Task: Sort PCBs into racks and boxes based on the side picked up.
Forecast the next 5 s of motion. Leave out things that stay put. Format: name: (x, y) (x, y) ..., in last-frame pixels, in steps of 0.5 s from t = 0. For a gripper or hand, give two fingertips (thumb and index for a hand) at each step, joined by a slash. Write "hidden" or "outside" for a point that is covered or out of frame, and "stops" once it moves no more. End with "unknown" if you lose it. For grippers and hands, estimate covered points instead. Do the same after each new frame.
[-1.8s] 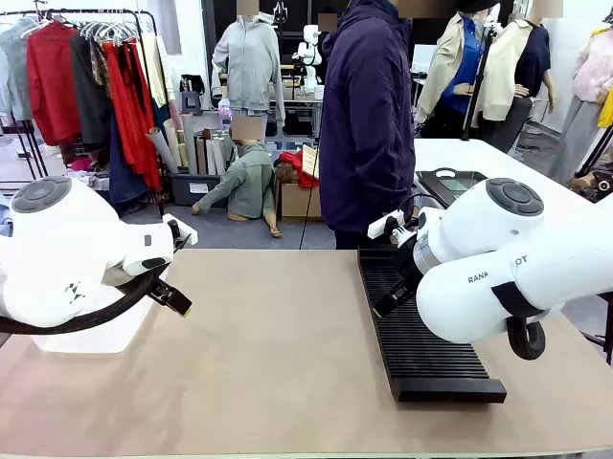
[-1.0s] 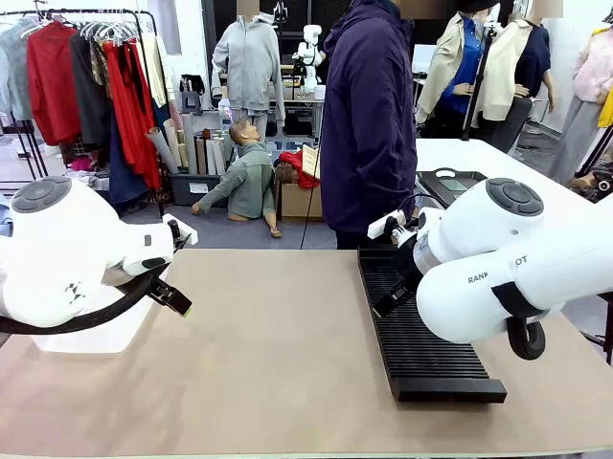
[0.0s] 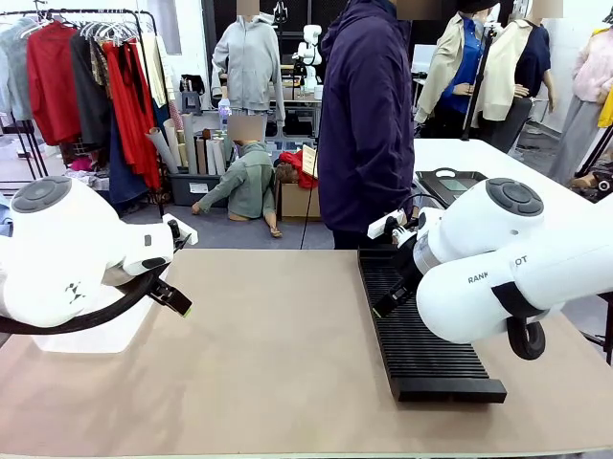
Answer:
black tray: (460, 191) hidden hidden (453, 188) (410, 184) (331, 202) (285, 216) (282, 220) stops
green circuit board: hidden hidden hidden hidden (396, 190) (303, 207) (258, 218) (255, 221) (258, 221) (264, 208) (268, 208)
green circuit board: (454, 185) hidden hidden hidden (421, 180) (354, 202) (315, 217) (313, 221) stops
hand on the left: outside outside outside (441, 192)/(437, 202) (367, 191)/(360, 199) (260, 201)/(253, 206) (228, 207)/(211, 212) (267, 206)/(233, 217) (263, 212)/(238, 214) (265, 198)/(253, 201) (270, 194)/(263, 199)
hand on the right: outside outside outside (438, 164)/(445, 162) (435, 171)/(443, 169) (393, 200)/(403, 199) (354, 208)/(361, 214) (352, 213)/(359, 220) stops
robot's left gripper: (186, 314)/(154, 294) (184, 310)/(152, 291) (188, 255)/(159, 253) (148, 211)/(131, 234) (97, 176)/(97, 213) (73, 169)/(79, 207) stops
robot's right gripper: (407, 289)/(377, 311) (411, 280)/(381, 299) (422, 245)/(390, 251) (450, 226)/(436, 207) (489, 199)/(498, 163) (517, 190)/(532, 150) stops

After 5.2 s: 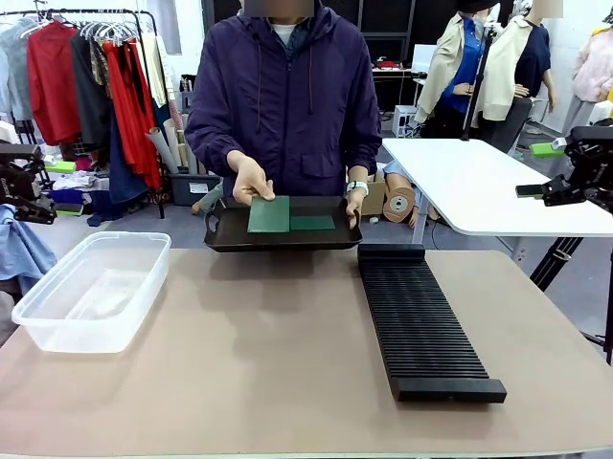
green circuit board: (269, 214) (266, 220) (265, 222) (262, 226) (259, 227) (258, 227) (255, 229) (252, 232) stops
hand on the left: (272, 198)/(263, 204) (269, 203)/(259, 208) (268, 206)/(258, 211) (265, 210)/(255, 215) (263, 211)/(253, 216) (262, 211)/(252, 217) (258, 212)/(249, 218) (255, 214)/(246, 219) stops
robot's left gripper: (74, 170)/(80, 208) (74, 170)/(80, 208) (94, 177)/(99, 214) (142, 183)/(145, 219) (178, 193)/(180, 229) (202, 205)/(205, 240) (228, 215)/(229, 248) (243, 209)/(245, 242) (248, 215)/(250, 243) (253, 224)/(253, 235) (254, 233)/(254, 233)

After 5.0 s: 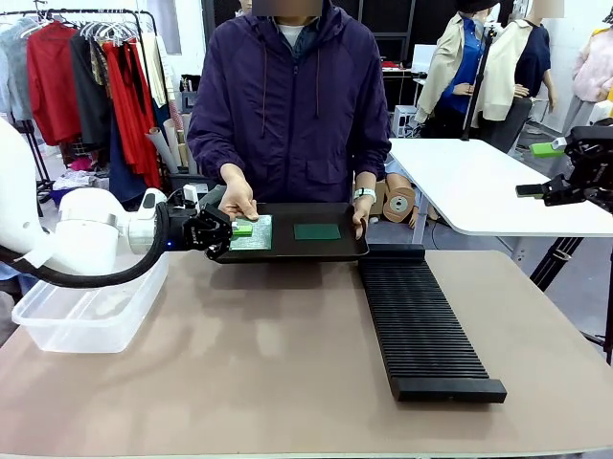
green circuit board: (250, 232) (250, 232) (250, 232) (250, 232) (250, 232) (250, 232) (247, 232) (224, 228) (177, 226) (136, 235) (117, 253)
hand on the left: (255, 218)/(245, 221) (255, 219)/(245, 222) (252, 217)/(240, 219) (215, 210)/(206, 216) (218, 210)/(206, 216) (213, 208)/(203, 214) (215, 209)/(203, 213) (219, 211)/(207, 212) stops
robot's left gripper: (254, 233)/(254, 233) (254, 233)/(254, 234) (254, 233)/(254, 234) (254, 233)/(254, 234) (254, 233)/(254, 234) (254, 233)/(254, 234) (254, 233)/(254, 234) (233, 226)/(233, 227) (180, 225)/(179, 226) (138, 233)/(137, 234) (118, 252)/(117, 253)

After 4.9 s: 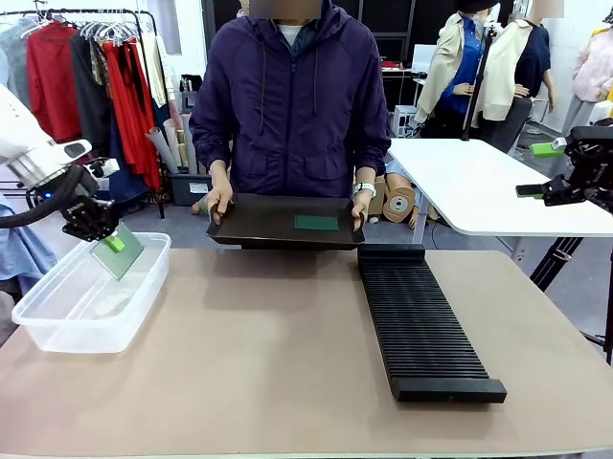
green circuit board: (117, 251) (120, 265) (123, 276) (125, 285) (125, 290) (121, 300) stops
green circuit board: (316, 223) (316, 223) (317, 225) (317, 226) (316, 229) (312, 233) (314, 225) (320, 225) (325, 229) (317, 215) (303, 202)
hand on the left: (220, 213)/(210, 212) (225, 215)/(211, 212) (224, 218)/(210, 215) (223, 220)/(210, 216) (222, 222)/(209, 218) (222, 221)/(209, 218) (224, 220)/(210, 217) stops
hand on the right: (355, 215)/(363, 222) (355, 216)/(363, 222) (355, 218)/(364, 223) (346, 217)/(357, 225) (300, 212)/(318, 229) (298, 221)/(332, 229) (307, 219)/(334, 225) (314, 217)/(341, 226) (320, 219)/(329, 221) (311, 205)/(320, 208) (295, 191)/(304, 196)
robot's left gripper: (119, 250)/(118, 250) (121, 265)/(120, 265) (127, 283)/(126, 283) (132, 288)/(129, 289) (134, 276)/(117, 280) (127, 254)/(95, 260) (123, 244)/(90, 251) (123, 244)/(90, 251) (135, 215)/(114, 236) (128, 193)/(124, 226) (128, 173)/(134, 210)

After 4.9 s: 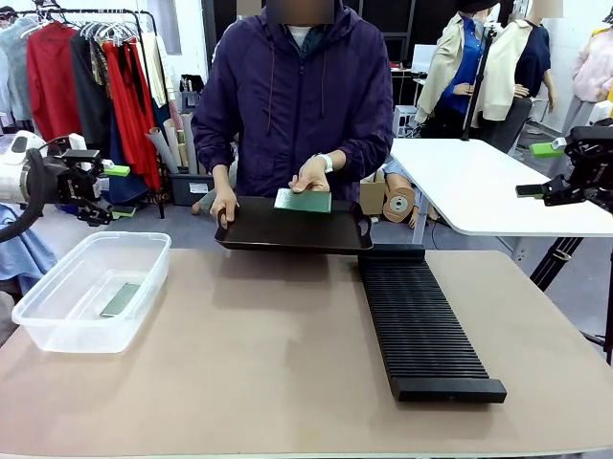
black tray: (294, 225) (287, 225) (280, 225) (278, 227) (277, 228) (278, 225) (281, 224) stops
green circuit board: (303, 201) (302, 206) (302, 211) (301, 213) (299, 212) (300, 208) (303, 207) (304, 206) (305, 208) (307, 210) (309, 212)
hand on the left: (230, 220)/(216, 217) (224, 221)/(210, 217) (218, 222)/(204, 218) (215, 225)/(201, 222) (214, 226)/(200, 223) (215, 223)/(201, 220) (218, 222)/(205, 218) stops
hand on the right: (295, 190)/(305, 195) (293, 196)/(303, 199) (291, 201)/(302, 204) (290, 203)/(301, 206) (289, 201)/(300, 205) (289, 197)/(301, 201) (292, 197)/(304, 201) (294, 196)/(305, 200) (295, 198)/(307, 202) stops
robot's right gripper: (517, 191)/(531, 152) (517, 191)/(531, 152) (517, 191)/(531, 152) (517, 191)/(531, 152) (517, 191)/(531, 152) (493, 193)/(507, 156) (455, 195)/(466, 160) (424, 209)/(430, 179) (398, 210)/(404, 181) (380, 211)/(386, 182) (358, 213)/(362, 184)

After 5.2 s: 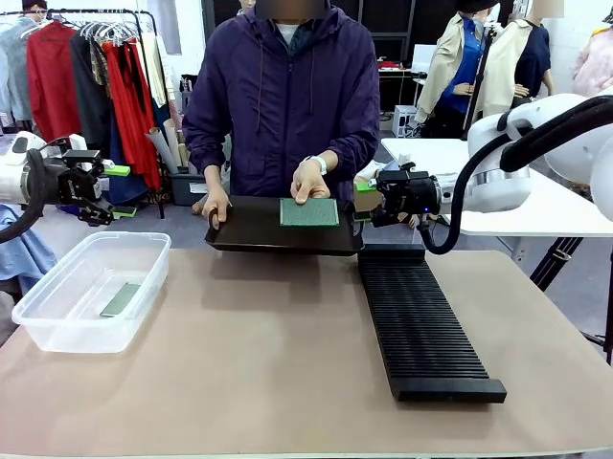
hand on the left: (222, 221)/(209, 217) (222, 220)/(209, 217) (222, 220)/(209, 217) (222, 220)/(209, 217) (222, 219)/(209, 216) (222, 219)/(209, 216) (222, 219)/(209, 216) (222, 218)/(208, 215) (218, 218)/(204, 214) (214, 219)/(198, 215) (211, 221)/(196, 217)
hand on the right: (300, 202)/(311, 206) (303, 203)/(314, 207) (301, 205)/(312, 208) (299, 204)/(310, 207) (297, 202)/(309, 206) (296, 201)/(307, 205) (295, 200)/(306, 204) (295, 200)/(306, 204) (311, 204)/(322, 210) (351, 215)/(361, 226) (343, 222)/(345, 232)
robot's right gripper: (354, 215)/(357, 186) (342, 218)/(344, 190) (333, 218)/(334, 189) (322, 220)/(323, 191) (316, 216)/(317, 198) (315, 207)/(315, 204) stops

